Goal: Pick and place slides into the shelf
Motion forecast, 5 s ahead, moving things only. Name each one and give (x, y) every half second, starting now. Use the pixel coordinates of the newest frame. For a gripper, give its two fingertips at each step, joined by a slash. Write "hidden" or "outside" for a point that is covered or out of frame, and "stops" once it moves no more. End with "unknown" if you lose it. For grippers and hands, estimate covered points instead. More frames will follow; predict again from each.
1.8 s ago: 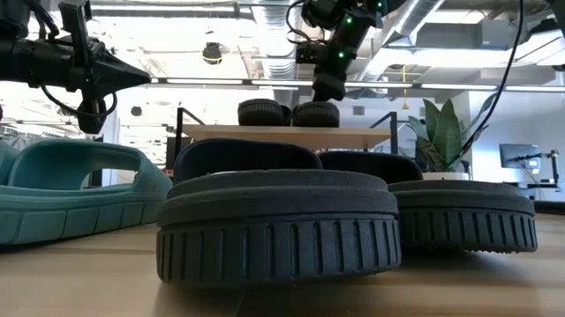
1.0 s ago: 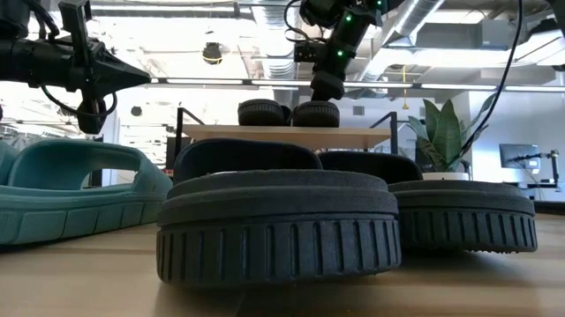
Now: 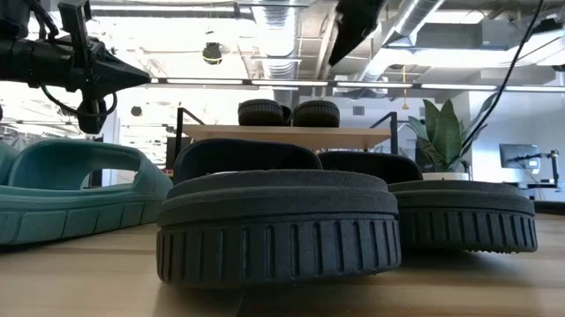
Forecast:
black slide sandal: (429, 204) (429, 204) (429, 204) (429, 204) (429, 204) (429, 204) (429, 204) (419, 198) (408, 192) (396, 169) (385, 139)
robot's right gripper: (331, 63)/(332, 62) (373, 11)/(370, 18) outside (404, 79)/(404, 83) (362, 121)/(365, 119) (361, 136)/(361, 131) (367, 153)/(366, 147) (355, 154)/(354, 148) (357, 165)/(356, 159) (348, 157)/(348, 156) (363, 140)/(363, 139)

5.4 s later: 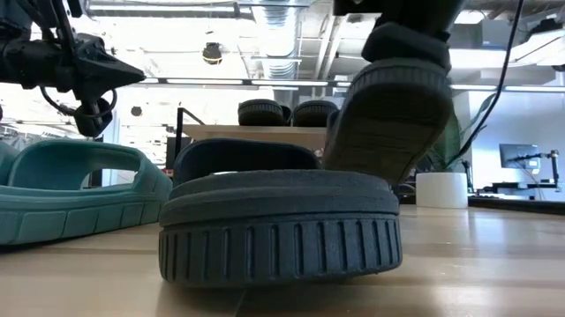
black slide sandal: (388, 124) (388, 137) (372, 173) (370, 178) (368, 184) (365, 190) stops
robot's right gripper: (367, 115)/(367, 115) (378, 119)/(378, 119) (365, 147)/(365, 147) (354, 160)/(354, 160) (353, 166)/(353, 166) (358, 174)/(358, 174) (358, 176)/(357, 172) (365, 174)/(365, 169) (353, 142)/(356, 139) (336, 146)/(339, 144) (338, 184)/(341, 181)

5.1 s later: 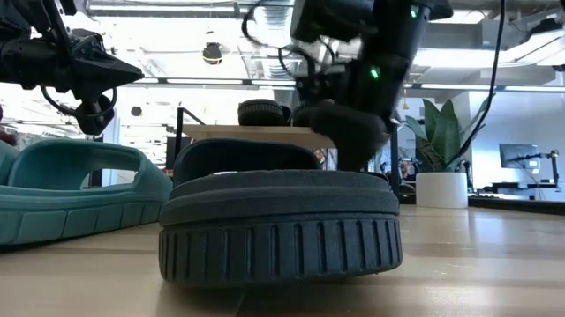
robot's right gripper: (339, 190)/(342, 186) (352, 189)/(355, 185) (369, 200)/(371, 196) (354, 196)/(355, 195) (371, 195)/(371, 195) (380, 190)/(380, 190) (374, 190)/(374, 190) (369, 184)/(370, 182) (367, 180)/(369, 176) (339, 131)/(340, 130) (310, 22)/(312, 33)

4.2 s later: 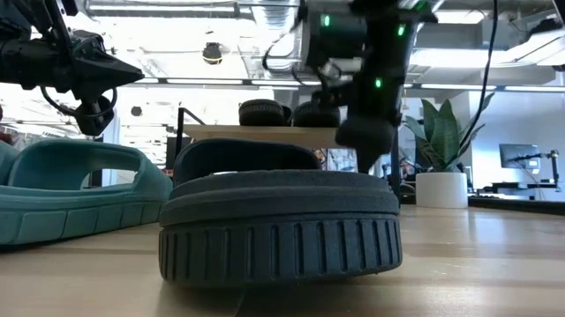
black slide sandal: (279, 214) (279, 214) (279, 214) (279, 214) (279, 214) (279, 214) (279, 214) (279, 214) (275, 201) (243, 193) (225, 197)
robot's right gripper: (359, 173)/(360, 168) (325, 85)/(327, 88) (304, 28)/(306, 39) (268, 20)/(269, 31) (220, 48)/(224, 73) (238, 98)/(244, 106) (265, 119)/(261, 115) (252, 144)/(251, 132) (252, 149)/(253, 144) (261, 149)/(261, 149) (255, 152)/(258, 150)

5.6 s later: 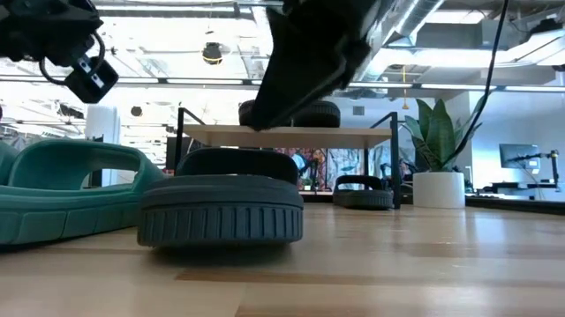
black slide sandal: (222, 199) (222, 199) (222, 199) (222, 199) (222, 199) (220, 199) (219, 199) (222, 158) (292, 157) (325, 165) (330, 175)
robot's left gripper: (95, 16)/(95, 16) (151, 33)/(151, 33) (231, 43)/(231, 41) (308, 75)/(312, 67) (274, 95)/(274, 95) (242, 153)/(240, 164) (232, 160)/(231, 175) (250, 172)/(250, 173) (286, 153)/(286, 153) (320, 152)/(320, 152) (322, 168)/(322, 168)
robot's right gripper: (254, 124)/(261, 125) outside outside outside outside outside outside outside outside stops

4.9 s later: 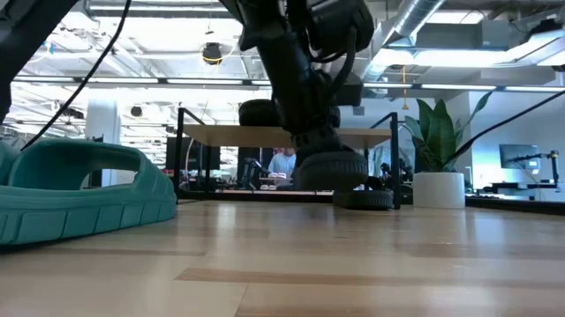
black slide sandal: (331, 172) (327, 186) (328, 185) (329, 185) (331, 188) (332, 194) (337, 194) (333, 194) (326, 194) stops
robot's left gripper: (325, 162)/(325, 162) (324, 175)/(324, 175) (320, 173)/(320, 173) (326, 174)/(327, 175) (324, 172)/(328, 177) (325, 173)/(330, 180) (329, 172)/(334, 179) (321, 170)/(325, 178) (319, 174)/(322, 181) (323, 172)/(327, 179) (324, 173)/(329, 180)

